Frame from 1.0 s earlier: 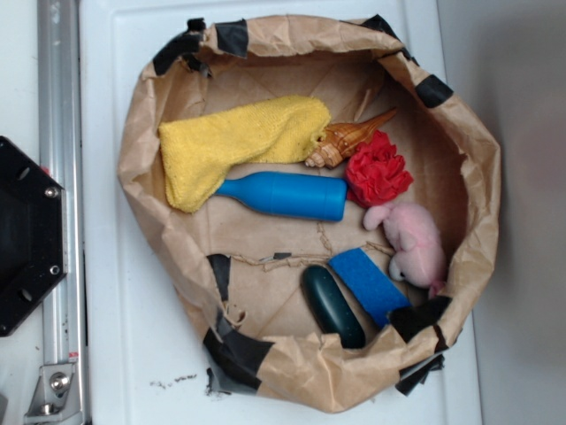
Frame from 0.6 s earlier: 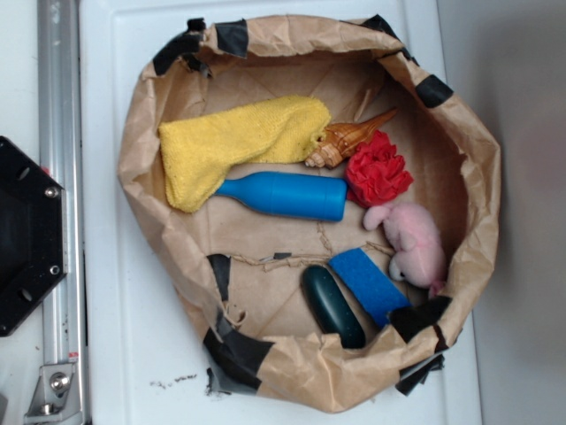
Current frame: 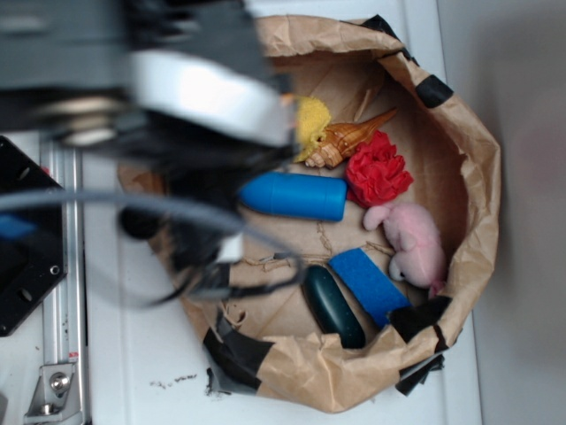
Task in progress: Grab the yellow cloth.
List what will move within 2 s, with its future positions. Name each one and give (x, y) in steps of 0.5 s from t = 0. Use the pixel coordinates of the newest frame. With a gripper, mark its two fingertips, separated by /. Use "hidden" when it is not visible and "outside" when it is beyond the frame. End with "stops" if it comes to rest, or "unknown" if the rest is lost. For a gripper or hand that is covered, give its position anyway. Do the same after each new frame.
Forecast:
yellow cloth: (236, 143) (236, 143) (236, 140) (234, 133) (252, 135)
black robot gripper: (186, 111)/(272, 136) (212, 127)/(297, 141) (211, 129)/(279, 139) (231, 127)/(249, 131) (232, 123)/(252, 127)

